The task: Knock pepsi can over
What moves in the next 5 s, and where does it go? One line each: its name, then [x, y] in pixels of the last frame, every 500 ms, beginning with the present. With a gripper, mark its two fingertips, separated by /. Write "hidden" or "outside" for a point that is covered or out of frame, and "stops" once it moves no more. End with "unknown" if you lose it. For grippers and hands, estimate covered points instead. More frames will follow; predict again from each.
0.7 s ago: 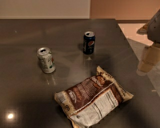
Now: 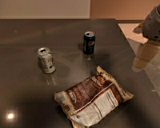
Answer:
blue Pepsi can: [89, 43] [89, 43] [89, 43] [89, 43] [89, 43] [89, 43] [89, 42] [90, 40] [90, 38] [90, 38] [92, 39]
robot gripper: [136, 70]/[134, 31] [121, 63]/[122, 30] [110, 58]/[113, 29] [100, 53]/[105, 28] [91, 48]/[97, 26] [87, 46]/[93, 29] [86, 44]/[91, 32] [87, 41]/[90, 33] [87, 39]/[90, 31] [88, 40]/[89, 32] [89, 40]/[90, 32]

